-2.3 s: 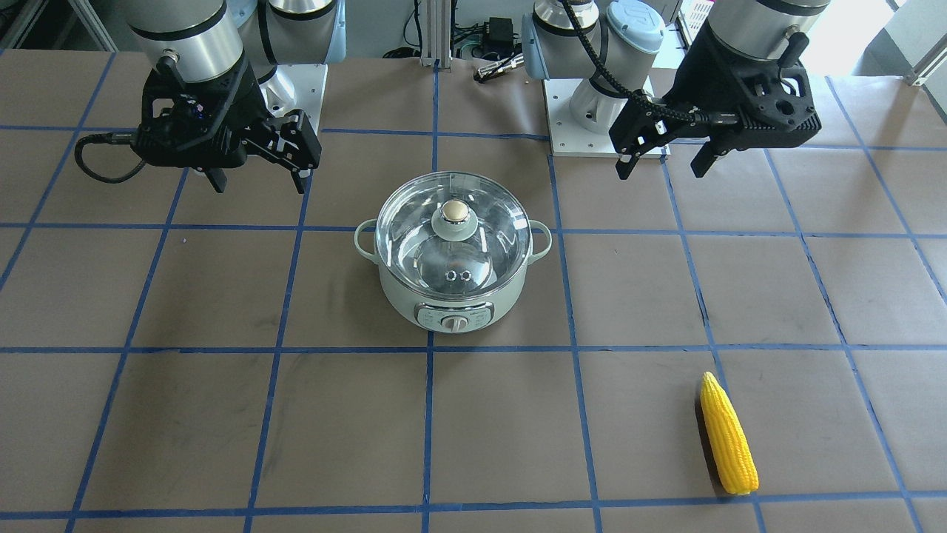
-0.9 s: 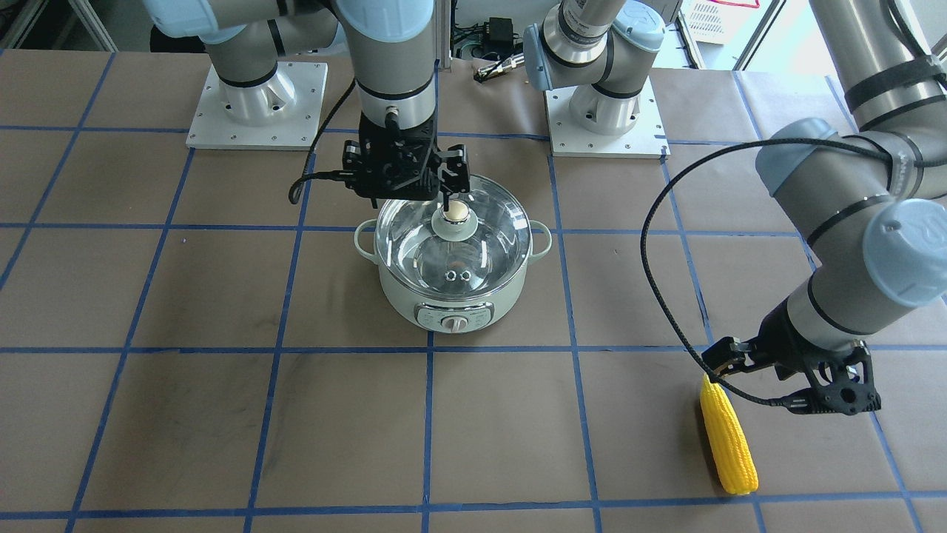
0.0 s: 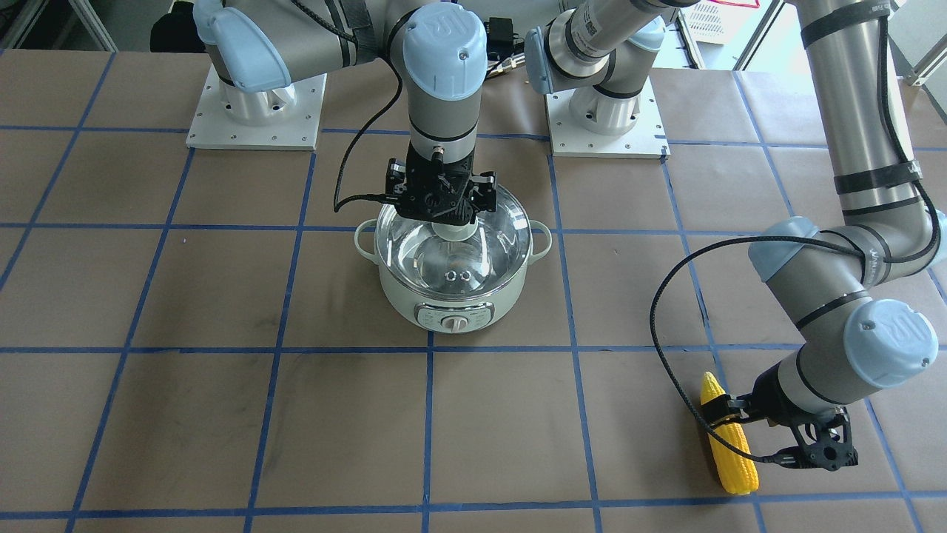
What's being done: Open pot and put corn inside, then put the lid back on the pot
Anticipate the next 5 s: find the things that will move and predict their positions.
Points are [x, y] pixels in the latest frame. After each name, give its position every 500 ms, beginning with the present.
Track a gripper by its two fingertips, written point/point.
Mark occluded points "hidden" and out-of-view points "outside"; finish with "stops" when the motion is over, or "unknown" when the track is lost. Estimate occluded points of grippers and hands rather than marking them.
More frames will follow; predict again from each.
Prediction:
glass pot lid: [453, 231] [452, 231] [452, 231] [425, 228] [344, 219] [263, 209] [230, 200] stops
yellow corn cob: [728, 434] [733, 428] [738, 423] [720, 402] [654, 350] [589, 297] [512, 257] [459, 237] [448, 235] [448, 238] [444, 248]
robot's left gripper: [763, 427]/[709, 431] [749, 434]/[705, 437] [742, 434]/[718, 436] [751, 387]/[733, 388] [714, 334]/[693, 335] [579, 281]/[557, 281] [485, 231]/[465, 232] [467, 227]/[448, 228] [455, 222]/[436, 222] [455, 216]/[437, 217] [462, 221]/[430, 224]
robot's right gripper: [466, 227]/[411, 216] [459, 227]/[426, 221] [462, 225]/[432, 220] [452, 197]/[419, 193] [348, 197]/[311, 194] [241, 184]/[201, 181] [237, 176]/[197, 174] stops

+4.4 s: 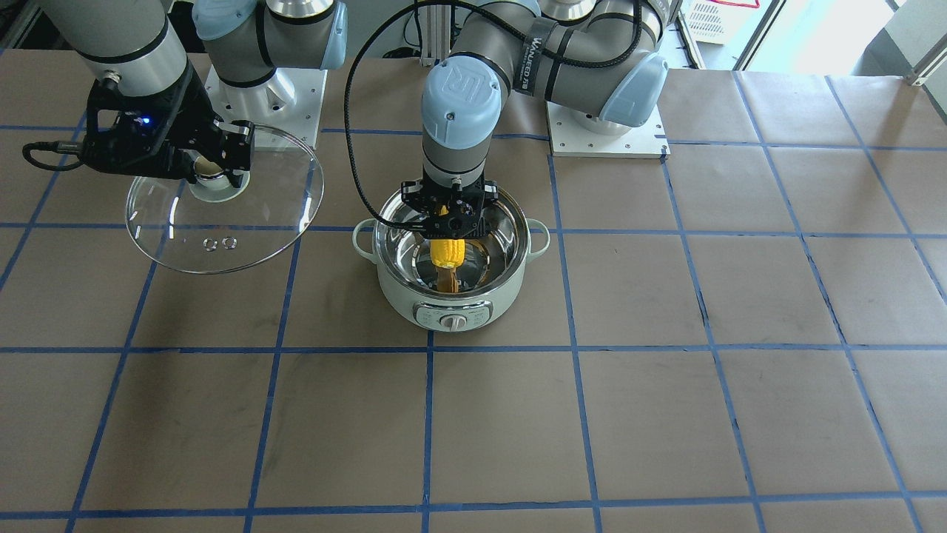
glass pot lid: [223, 197] [226, 196] [230, 195] [237, 192] [286, 199] [365, 214] [443, 228] [450, 230] stops
robot's left gripper: [455, 216]/[437, 217] [456, 221]/[435, 222] [468, 223]/[422, 227] [472, 221]/[417, 223] [531, 212]/[466, 212] [644, 223]/[575, 225] [680, 227]/[611, 233] [686, 229]/[616, 234] [691, 224]/[620, 229] stops
robot's right gripper: [234, 178]/[194, 174] [236, 178]/[196, 173] [237, 177]/[197, 173] [239, 176]/[200, 172] [298, 180]/[260, 177] [430, 213]/[398, 208] [463, 220]/[433, 215] stops

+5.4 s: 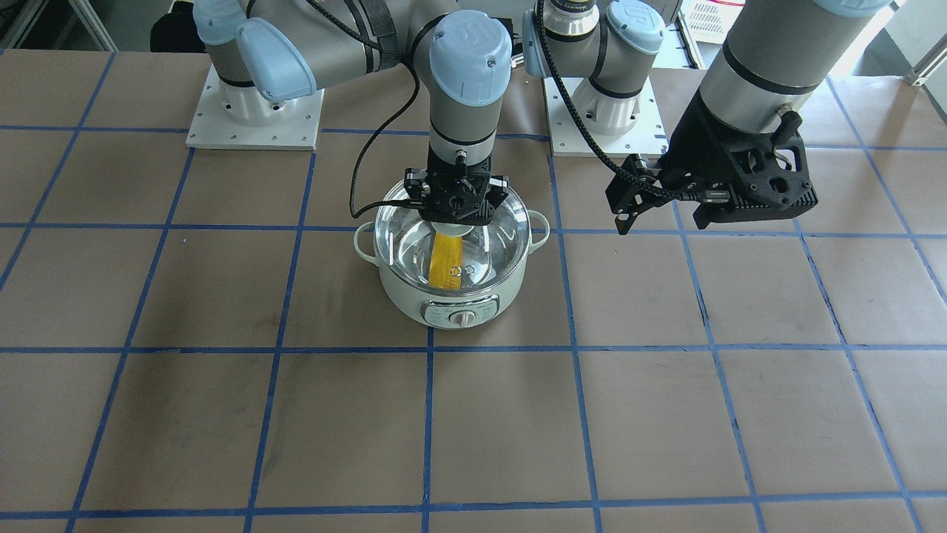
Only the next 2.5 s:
robot's right gripper: [465, 224]/[435, 221] [463, 226]/[432, 223] [462, 228]/[431, 224] [471, 224]/[418, 217] [436, 202]/[372, 194] [282, 170]/[205, 165]

